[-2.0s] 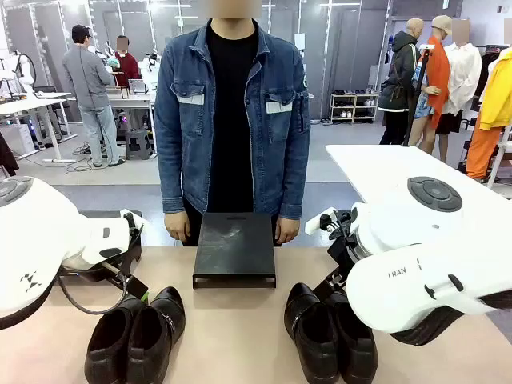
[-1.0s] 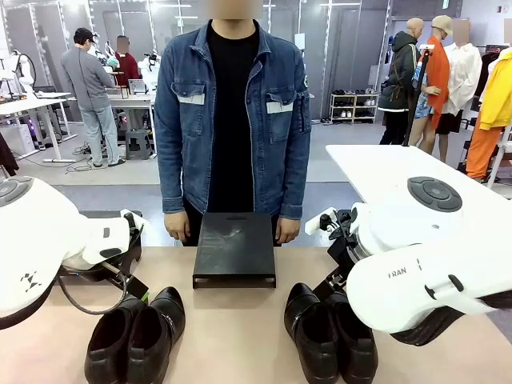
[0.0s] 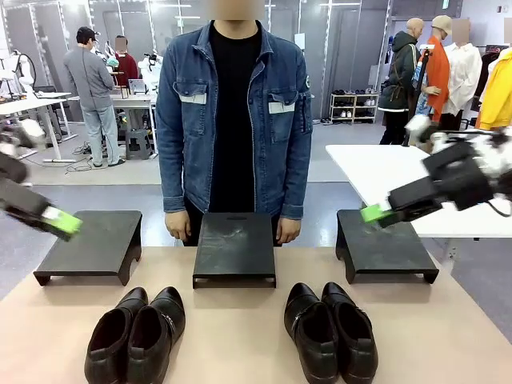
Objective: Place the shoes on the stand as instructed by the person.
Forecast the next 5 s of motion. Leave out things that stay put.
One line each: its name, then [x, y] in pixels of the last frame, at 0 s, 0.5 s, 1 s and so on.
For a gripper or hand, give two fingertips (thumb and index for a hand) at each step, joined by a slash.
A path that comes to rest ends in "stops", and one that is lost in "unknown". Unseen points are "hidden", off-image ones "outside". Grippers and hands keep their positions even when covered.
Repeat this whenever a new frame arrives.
hand on the left: [190, 234]/[185, 240] [190, 234]/[186, 240] [193, 235]/[189, 240] [194, 235]/[189, 238] [186, 176]/[180, 180] [179, 84]/[175, 95] [210, 179]/[210, 197] [208, 187]/[210, 207] [212, 186]/[212, 207] [218, 184]/[214, 206] [224, 183]/[219, 204]
hand on the right: [278, 238]/[280, 243] [278, 238]/[280, 243] [281, 238]/[283, 242] [286, 237]/[289, 241] [289, 236]/[293, 239] [284, 234]/[288, 236] [275, 230]/[279, 232] [276, 230]/[280, 233] [280, 235]/[284, 238] [288, 239]/[292, 242] [298, 240]/[302, 243]
robot's left gripper: [76, 229]/[75, 235] outside outside outside outside outside outside outside outside outside [70, 220]/[29, 234]
robot's right gripper: [378, 224]/[365, 216] [478, 240]/[493, 213] outside outside stops

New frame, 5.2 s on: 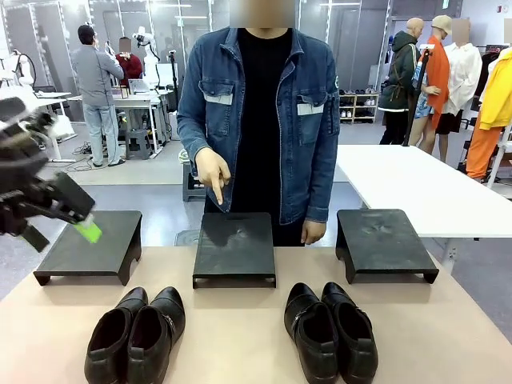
pair of black leather shoes: [135, 338] [135, 338] [135, 338] [135, 338] [135, 338] [135, 338] [135, 338] [135, 330] [134, 312] [133, 300] [132, 305]
robot's left gripper: [92, 235]/[46, 243] [121, 277]/[73, 280] [137, 299]/[89, 308] [145, 311]/[99, 318] [152, 321]/[108, 327] [136, 340]/[132, 341] [137, 340]/[131, 341] [135, 335]/[131, 335] [134, 306]/[130, 306] stops

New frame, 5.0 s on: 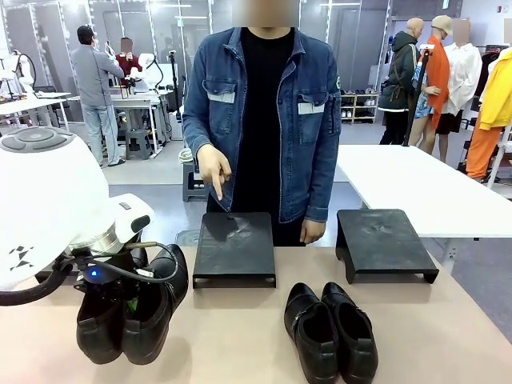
pair of black leather shoes: [132, 305] [157, 281] [181, 260] [204, 238] [221, 228] [226, 234] [228, 236] stops
hand on the left: [228, 179]/[221, 199] [234, 176]/[226, 196] [233, 177]/[225, 197] [233, 177]/[225, 197] [228, 179]/[220, 199] [220, 181]/[213, 201] [217, 182]/[210, 202] [211, 191]/[205, 208] [205, 206]/[199, 217] [200, 219]/[194, 225] [203, 226]/[198, 232]
hand on the right: [301, 241]/[306, 244] [309, 236]/[313, 239] [309, 235]/[313, 238] [309, 234]/[313, 237] [304, 232]/[308, 236] [296, 232]/[301, 235] [295, 232]/[299, 235] [295, 233]/[299, 237] [297, 236]/[301, 239] [299, 238]/[303, 241] [303, 238]/[308, 241]
robot's left gripper: [132, 305]/[128, 305] [157, 283]/[153, 283] [189, 246]/[185, 247] [206, 226]/[203, 227] [224, 226]/[221, 226] [227, 233]/[224, 233] [228, 236]/[225, 236] [238, 234]/[220, 234] [243, 229]/[217, 230] [246, 228]/[213, 228] [246, 228]/[213, 229]

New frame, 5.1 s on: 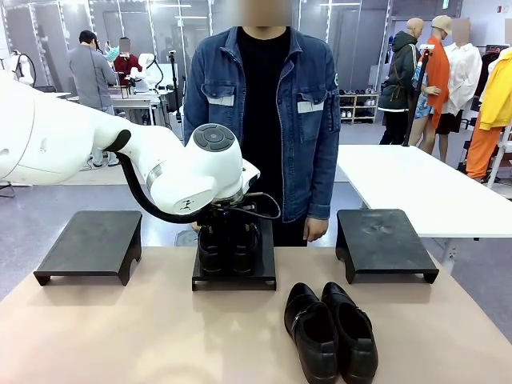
hand on the left: [204, 227]/[199, 233] [206, 226]/[201, 232] [207, 226]/[202, 231] [209, 225]/[204, 230] [209, 223]/[205, 228] [210, 221]/[205, 227] [211, 220]/[206, 226] [206, 215]/[202, 220] [176, 198]/[166, 210] [140, 178]/[122, 200] [139, 181]/[120, 203]
hand on the right: [304, 238]/[309, 242] [306, 239]/[310, 242] [308, 240]/[312, 243] [310, 241]/[314, 244] [310, 241]/[314, 244] [311, 241]/[315, 245] [313, 241]/[317, 245] [308, 241]/[313, 245] [296, 239]/[301, 243] [282, 237]/[286, 240] [281, 236]/[287, 239]
robot's left gripper: [246, 228]/[213, 229] [246, 228]/[213, 229] [237, 223]/[202, 225] [178, 218]/[146, 231] [78, 240]/[67, 264] outside/[9, 290] [8, 268]/[18, 292] stops

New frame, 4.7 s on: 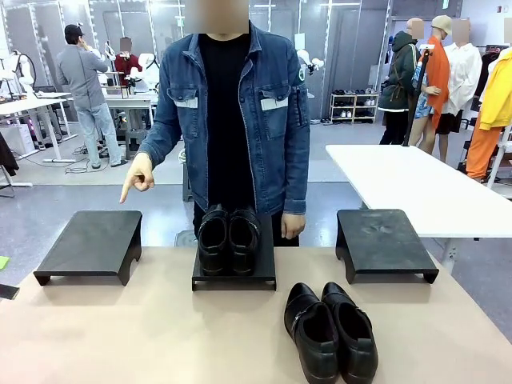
hand on the left: [140, 181]/[121, 202] [138, 182]/[120, 203] [142, 178]/[124, 198] [150, 172]/[129, 191] [154, 168]/[134, 188] [155, 168]/[135, 187] [154, 168]/[134, 188] [152, 169]/[132, 190] stops
hand on the right: [282, 236]/[288, 239] [281, 236]/[286, 239] [285, 240]/[290, 244] [299, 241]/[304, 245] [307, 239]/[312, 243] [310, 238]/[314, 242] [311, 238]/[315, 242] [312, 238]/[316, 242] [310, 240]/[314, 244] stops
robot's left gripper: [5, 267]/[15, 292] [5, 267]/[15, 292] [21, 251]/[29, 277] [132, 223]/[115, 249] [241, 238]/[197, 251] [302, 273]/[251, 281] [345, 296]/[294, 303] [367, 309]/[319, 313] [363, 321]/[318, 321] [341, 339]/[328, 339] [333, 343]/[332, 343]

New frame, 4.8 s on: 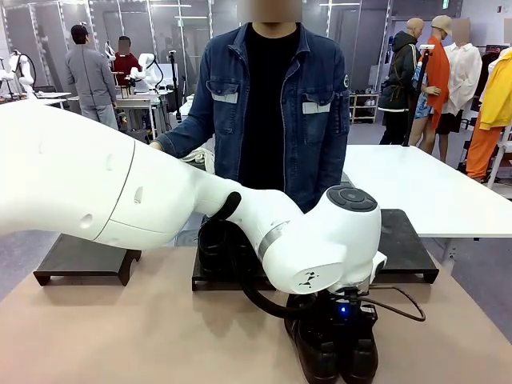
pair of black leather shoes: [331, 334] [330, 334] [331, 320] [252, 285] [174, 249] [88, 218] [77, 216] [66, 213] [63, 208] [76, 209] [82, 217]
robot's left gripper: [348, 343]/[321, 341] [336, 342]/[332, 342] [335, 325]/[332, 325] [305, 275]/[301, 275] [181, 241]/[178, 240] [77, 217]/[74, 217] [58, 213]/[54, 212] [57, 218]/[54, 218] [58, 210]/[54, 210] [73, 211]/[71, 211] [78, 222]/[75, 222]

